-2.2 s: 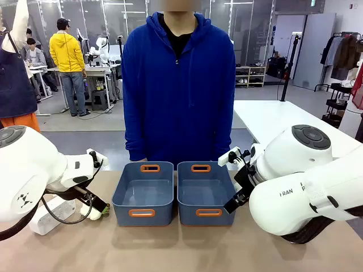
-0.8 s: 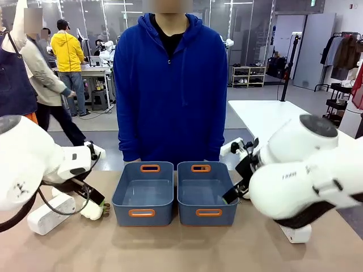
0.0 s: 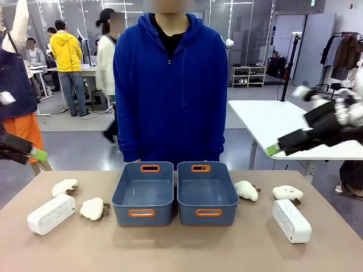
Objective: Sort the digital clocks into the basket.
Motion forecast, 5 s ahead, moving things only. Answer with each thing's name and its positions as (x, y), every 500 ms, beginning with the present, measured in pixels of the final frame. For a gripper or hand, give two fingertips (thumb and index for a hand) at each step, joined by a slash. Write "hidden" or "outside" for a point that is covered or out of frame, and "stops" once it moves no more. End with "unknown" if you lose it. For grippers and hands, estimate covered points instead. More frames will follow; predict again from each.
white cloud plush toy: (65, 188) (65, 188) (65, 188) (66, 188) (79, 184) (109, 169) (136, 177) (146, 199) stops
hand on the left: (141, 168)/(136, 173) (141, 168)/(136, 173) (137, 162)/(131, 169) (106, 176)/(94, 184) (94, 182)/(83, 191) (117, 164)/(109, 176) (144, 169)/(134, 184) (159, 191)/(150, 205) (176, 166)/(169, 174) (169, 157)/(165, 162) (151, 167)/(146, 173)
hand on the right: (204, 167)/(208, 172) (204, 167)/(208, 172) (202, 167)/(206, 172) (202, 166)/(206, 171) (203, 165)/(207, 171) (211, 167)/(215, 172) (223, 168)/(227, 171) (223, 164)/(226, 167) (216, 160)/(219, 163) (217, 160)/(220, 163) (221, 162)/(226, 166)
robot's left gripper: (44, 159)/(29, 161) outside outside stops
robot's right gripper: (284, 154)/(268, 152) (330, 157)/(321, 149) (331, 163)/(324, 155) (335, 163)/(326, 154) (335, 163)/(326, 154) (335, 163)/(327, 155) (335, 163)/(327, 155) (335, 163)/(327, 154) (334, 153)/(321, 152) (317, 172)/(297, 178) (307, 199)/(284, 203)

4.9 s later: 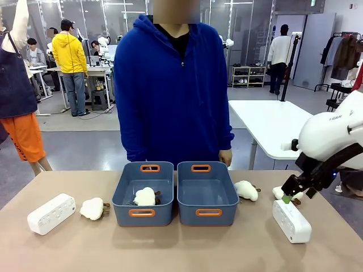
white digital clock: (292, 221) (292, 221) (292, 221) (307, 204) (323, 188) (339, 171) (333, 169) (309, 163) (260, 163) (224, 177) (214, 189)
white cloud plush toy: (246, 190) (246, 190) (246, 190) (224, 183) (202, 176) (180, 169) (156, 182) (138, 188) (132, 187) stops
hand on the left: (149, 167)/(143, 173) (161, 167)/(156, 172) (173, 166)/(168, 172) (167, 165)/(163, 171) (161, 165)/(157, 170) (155, 164)/(151, 169) (147, 164)/(142, 170) (142, 165)/(137, 171) outside outside outside
hand on the right: (220, 162)/(225, 166) (226, 164)/(229, 167) (231, 165)/(234, 169) (215, 162)/(217, 172) (199, 158)/(200, 176) (183, 155)/(183, 180) (154, 165)/(152, 182) (166, 160)/(165, 171) (209, 143)/(212, 150) outside outside
robot's right gripper: (308, 196)/(286, 200) (304, 212)/(280, 214) (297, 222)/(280, 224) (298, 208)/(284, 209) (327, 181)/(316, 180) (339, 174)/(331, 171) (336, 172)/(328, 170) (315, 166)/(306, 165) (258, 162)/(246, 162) (222, 180)/(210, 182) (222, 188)/(204, 190)

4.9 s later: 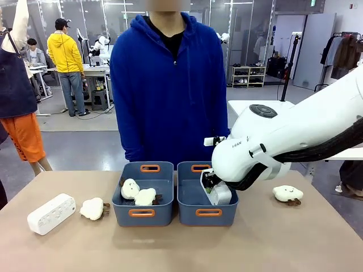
white digital clock: (216, 188) (206, 196) stops
white cloud plush toy: (94, 209) (94, 209) (94, 209) (94, 209) (94, 209) (94, 209) (94, 209) (105, 195) (126, 181) (156, 186) (162, 188)
hand on the left: outside (159, 165)/(155, 170) (163, 162)/(156, 169) (153, 164)/(148, 169) (139, 163)/(133, 169) (116, 168)/(109, 177) (108, 195)/(96, 205) (113, 189)/(106, 198) (131, 174)/(126, 182) (160, 174)/(155, 181) (168, 164)/(163, 170)
hand on the right: outside outside outside outside outside (200, 167)/(204, 171) (201, 164)/(205, 170) (204, 163)/(207, 169) (210, 164)/(214, 170) (220, 164)/(226, 169) (225, 164)/(229, 169)
robot's left gripper: outside outside outside outside outside outside outside outside outside outside (29, 181)/(10, 178)
robot's right gripper: (221, 188)/(206, 190) (222, 183)/(201, 186) (223, 183)/(201, 186) (223, 183)/(201, 186) (219, 169)/(197, 166) (274, 165)/(259, 150) (322, 175)/(314, 152) (318, 175)/(309, 153) stops

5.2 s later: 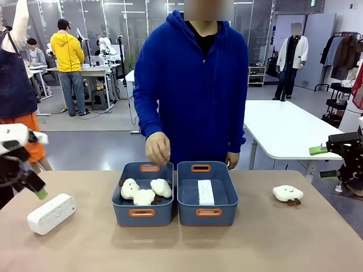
white digital clock: (52, 214) (52, 214) (41, 201) (27, 184) (14, 168) (50, 160) (97, 155) (142, 148) (153, 147) (159, 148) hidden
white cloud plush toy: (288, 194) (288, 194) (288, 194) (288, 194) (288, 194) (283, 190) (277, 185) (267, 180) (241, 162) (214, 140) (186, 147)
hand on the left: (168, 158)/(164, 164) outside outside outside (170, 163)/(165, 168) (168, 163)/(163, 168) (165, 163)/(160, 169) (163, 162)/(157, 169) outside outside outside
hand on the right: (226, 164)/(229, 169) (220, 161)/(224, 165) (232, 167)/(240, 170) (248, 175)/(261, 179) (264, 184)/(282, 187) (267, 185)/(285, 187) (267, 185)/(282, 186) (263, 182)/(276, 184) (237, 159)/(242, 168) (209, 132)/(206, 150) (187, 127)/(182, 144)
robot's left gripper: (41, 195)/(21, 188) (50, 212)/(32, 202) (48, 218)/(42, 215) (51, 216)/(45, 214) (13, 175)/(7, 178) (19, 166)/(16, 168) (80, 159)/(78, 156) (144, 154)/(138, 152) (139, 144)/(132, 144) (150, 145)/(143, 147) (107, 106)/(101, 110)

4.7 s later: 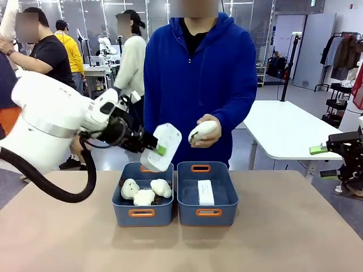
white digital clock: (161, 148) hidden hidden (2, 105) (88, 122) (164, 146) (184, 167) (189, 181) (192, 193) (193, 198) (193, 198)
white cloud plush toy: (203, 131) (174, 158) (146, 185) stops
hand on the left: outside outside (149, 165)/(145, 170) outside outside outside (160, 162)/(155, 169) (151, 164)/(147, 170) (149, 165)/(145, 170) (151, 164)/(147, 169) (153, 164)/(149, 169)
hand on the right: (198, 122)/(192, 142) (179, 131)/(176, 145) (161, 140)/(161, 148) (202, 144)/(203, 149) (227, 159)/(231, 162) (230, 169)/(235, 172) (225, 169)/(230, 173) (214, 167)/(219, 172) (210, 167)/(215, 172) (212, 167)/(217, 172) (214, 166)/(220, 172)
robot's left gripper: (163, 151)/(154, 152) (45, 98)/(42, 104) outside outside (105, 122)/(95, 128) (178, 149)/(164, 152) (193, 166)/(180, 169) (197, 180)/(184, 182) (201, 180)/(178, 183) stops

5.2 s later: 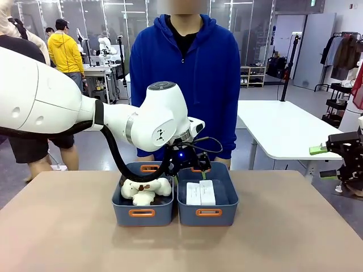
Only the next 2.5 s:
robot's left gripper: (203, 178)/(179, 181) (189, 148)/(167, 157) (116, 134)/(104, 153) (49, 145)/(41, 169) (52, 147)/(44, 171) (51, 147)/(43, 171)

